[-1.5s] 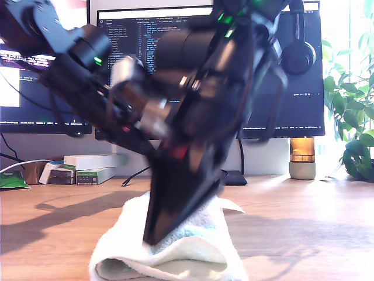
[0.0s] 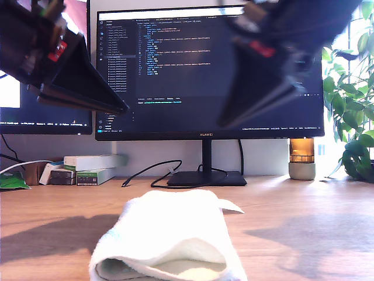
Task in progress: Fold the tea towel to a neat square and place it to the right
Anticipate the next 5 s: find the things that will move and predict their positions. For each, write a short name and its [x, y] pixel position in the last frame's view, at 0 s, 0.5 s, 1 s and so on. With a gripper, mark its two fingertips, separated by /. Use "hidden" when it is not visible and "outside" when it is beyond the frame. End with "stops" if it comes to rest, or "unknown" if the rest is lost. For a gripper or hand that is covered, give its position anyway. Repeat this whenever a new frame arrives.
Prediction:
pastel tea towel: [169, 237] [169, 237] [169, 237] [169, 237] [169, 237] [172, 237] [176, 237] [180, 237] [202, 223] [217, 191] [218, 185]
left gripper: [124, 113]/[128, 108] [104, 138]/[112, 130] [85, 163]/[96, 152] [65, 187]/[81, 174] [51, 249]/[93, 211] [70, 261]/[108, 228] [98, 261]/[124, 239] [126, 261]/[139, 251] [148, 213]/[159, 199] [174, 158]/[182, 145] [183, 148]/[190, 134]
right gripper: [223, 126]/[218, 122] [246, 132]/[241, 127] [269, 137]/[264, 132] [292, 142]/[286, 136] [278, 128]/[273, 122] [278, 128]/[272, 122] [280, 131]/[276, 125] [283, 134]/[279, 128] [273, 149]/[267, 143] [227, 131]/[221, 124] [232, 174]/[238, 153]

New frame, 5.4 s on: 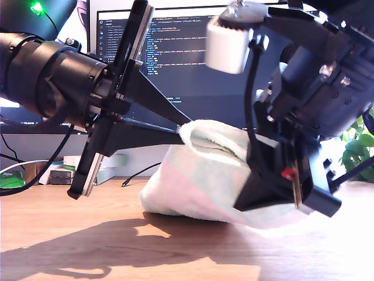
pastel tea towel: [219, 180] [217, 186] [218, 192] [222, 202] [235, 214] [240, 222] [202, 187] [202, 195] [192, 217] [182, 219] [172, 218]
left gripper: [189, 139]/[196, 126] [175, 153]/[182, 138] [171, 151]/[181, 131] [162, 160]/[168, 142] [151, 188]/[155, 178] [142, 246]/[146, 235] [145, 262]/[147, 253] [152, 279]/[156, 274] [154, 280]/[158, 274] [151, 270]/[155, 264] [146, 244]/[151, 237]
right gripper: [237, 209]/[251, 176] [228, 198]/[242, 180] [227, 209]/[238, 193] [236, 222]/[245, 206] [234, 240]/[242, 224] [234, 248]/[241, 232] [205, 165]/[210, 159] [204, 165]/[209, 159] [187, 201]/[193, 195] [175, 207]/[181, 202] [168, 210]/[174, 204]

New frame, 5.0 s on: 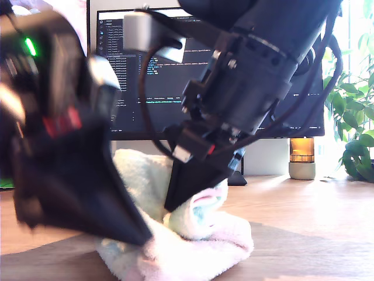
pastel tea towel: [172, 218] [165, 222] [147, 217] [148, 221] [149, 225] [150, 228] [153, 229] [156, 229] stops
left gripper: [146, 244]/[151, 237] [132, 203]/[140, 193] [127, 214]/[136, 204] [122, 215]/[129, 206] [116, 216]/[122, 208] [113, 210]/[118, 203] [122, 181]/[127, 175] [131, 152]/[135, 148] [102, 121]/[106, 116] [65, 83]/[70, 77] [60, 79]/[65, 72]
right gripper: [168, 210]/[174, 204] [155, 203]/[163, 197] [131, 146]/[154, 138] [140, 172]/[154, 164] [148, 197]/[153, 191] [157, 217]/[154, 213] [163, 218]/[161, 213] [170, 218]/[167, 213] [167, 162]/[164, 158] [146, 147]/[141, 142] [137, 201]/[134, 197]

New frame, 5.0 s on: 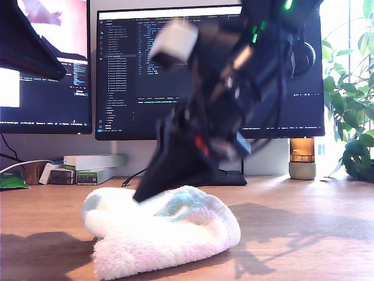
pastel tea towel: [158, 229] [190, 218] [232, 209] [319, 209] [372, 209] stops
left gripper: [60, 79]/[65, 72] [60, 79]/[65, 72] [60, 79]/[66, 72] [61, 78]/[66, 71] [62, 77]/[67, 69] [65, 71]/[70, 65] [75, 62]/[79, 58] [86, 75]/[90, 71] [48, 85]/[51, 81] [13, 87]/[16, 83] outside
right gripper: [137, 201]/[134, 197] [175, 207]/[177, 202] [224, 211]/[230, 205] [318, 205]/[320, 201] [373, 202]/[373, 198] outside outside [335, 84]/[333, 80] outside outside outside

